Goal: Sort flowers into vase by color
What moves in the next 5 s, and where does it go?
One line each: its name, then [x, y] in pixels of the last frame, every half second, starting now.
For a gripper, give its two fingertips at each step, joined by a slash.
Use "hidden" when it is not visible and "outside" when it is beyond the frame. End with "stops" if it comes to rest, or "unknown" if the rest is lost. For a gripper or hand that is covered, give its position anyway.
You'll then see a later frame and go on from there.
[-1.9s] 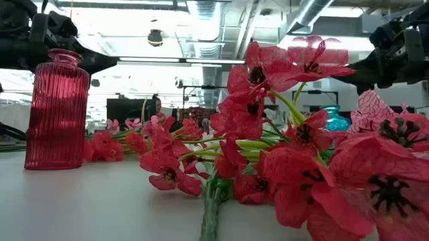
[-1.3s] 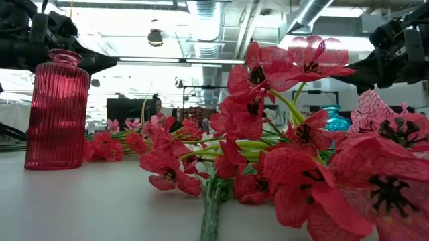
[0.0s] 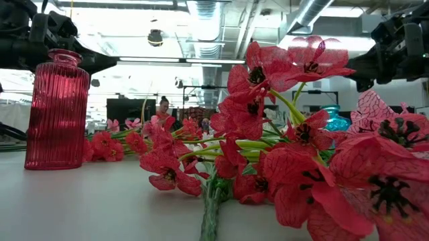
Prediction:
white flower bunch: [231, 146] [231, 146] [231, 146] [231, 146] [231, 146] [231, 146] [231, 146] [235, 145] [242, 143] [240, 136] [238, 109]
red poppy bunch: [292, 146] [292, 146] [292, 146] [292, 146] [292, 146] [292, 146] [292, 146] [291, 146] [276, 147] [272, 147] [272, 146]
pink poppy bunch: [385, 141] [385, 141] [385, 141] [385, 141] [385, 141] [385, 141] [385, 141] [385, 141] [378, 145] [376, 148] [376, 150]
robot's right gripper: [331, 70]/[330, 70] [332, 58]/[330, 62] [340, 25]/[330, 43] [325, 11]/[315, 27] [293, 60]/[286, 64] [275, 111]/[266, 107] [270, 146]/[257, 137] [275, 155]/[264, 149] [270, 150]/[267, 149] [276, 150]/[275, 150] [275, 100]/[274, 100]

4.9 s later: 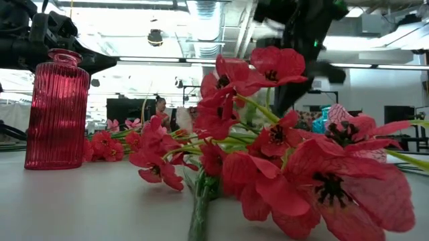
white flower bunch: [233, 122] [259, 56] [285, 3] [297, 19] [308, 35] [315, 48] [323, 61] [334, 69] [349, 66] stops
red poppy bunch: [275, 147] [262, 145] [251, 143] stops
pink poppy bunch: [377, 149] [371, 155] [367, 159] stops
white flower bunch with thick green stem: [209, 171] [219, 165] [227, 161] stops
robot's right gripper: [275, 115]/[275, 115] [276, 43]/[276, 43] [294, 8]/[294, 8] [306, 30]/[306, 30] [310, 50]/[310, 50] [314, 70]/[314, 70] [327, 79]/[327, 79] [333, 84]/[335, 84] [344, 90]/[351, 90] stops

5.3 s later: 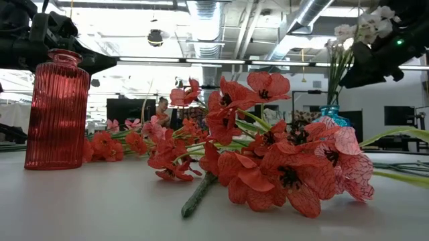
white flower bunch: [345, 68] [341, 68] [337, 70] [332, 72] [331, 72] [332, 72] [337, 73] [339, 74] [338, 75] [335, 81] [332, 89]
robot's right gripper: [339, 84]/[346, 87] [334, 76]/[337, 78] [327, 76]/[328, 76] [328, 81]/[330, 82] [322, 82]/[324, 83] [336, 81]/[346, 82] [363, 73]/[375, 77] [373, 56]/[382, 68] [369, 31]/[376, 50] [373, 28]/[380, 48] [396, 38]/[389, 63]

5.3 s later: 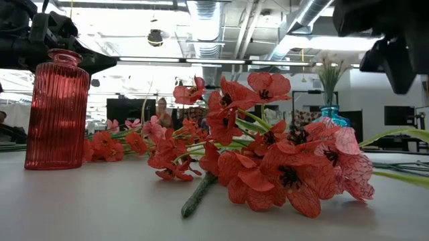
red poppy bunch: [251, 143] [251, 143] [251, 143] [251, 143] [218, 142] stops
pink poppy bunch: [367, 159] [367, 159] [367, 161] [365, 167] [355, 151] [302, 61] [272, 34] [247, 32] [218, 24] [213, 23] [221, 26]
white flower bunch with thick green stem: [227, 161] [227, 161] [227, 161] [227, 161] [207, 158] [203, 158] [201, 158] stops
robot's left gripper: [115, 65]/[115, 65] [115, 65]/[115, 65] [115, 65]/[115, 65] [115, 65]/[115, 65] [115, 65]/[115, 65] [115, 65]/[115, 65] [116, 57]/[116, 57] [116, 53]/[116, 53] [114, 45]/[114, 45] stops
robot's right gripper: [427, 74]/[406, 94] outside outside/[406, 170] outside/[420, 178] outside [422, 110]/[416, 111] [282, 11]/[280, 14] outside outside [210, 0]/[211, 1] [220, 23]/[221, 23]

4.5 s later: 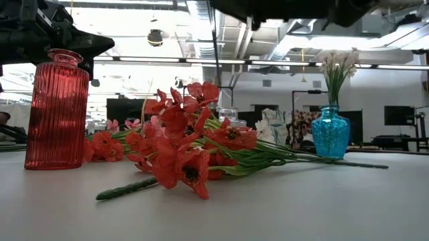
pink poppy bunch: [214, 23] [222, 26] [226, 29] [218, 37] [215, 44] [218, 52] [215, 59] [206, 62] stops
robot's left gripper: [114, 46]/[114, 46] [114, 45]/[114, 45] [114, 46]/[114, 46] [114, 46]/[114, 46] [114, 46]/[114, 46] [115, 49]/[113, 45] [115, 61]/[112, 56] [106, 60]/[104, 55] [102, 71]/[97, 62] [77, 115]/[77, 109] [70, 139]/[70, 135]
robot's right gripper: [211, 3]/[211, 4] [221, 24]/[221, 24] [225, 20]/[226, 20] [217, 37]/[218, 37] [215, 60]/[217, 60] [220, 62]/[222, 63] [234, 78]/[240, 77] [246, 62]/[251, 64] stops

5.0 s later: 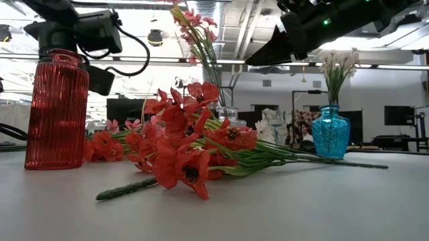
pink poppy bunch: [101, 136] [101, 135] [103, 123] [105, 93] [123, 45] [142, 20] [142, 14] [172, 14] [198, 19] [220, 23] [217, 36]
robot's left gripper: [69, 138]/[69, 134] [65, 156]/[66, 154] [71, 142]/[71, 142] [86, 107]/[86, 107] [121, 59]/[121, 59] [150, 11]/[150, 11] outside outside outside [223, 2]/[223, 2] [222, 27]/[223, 27]

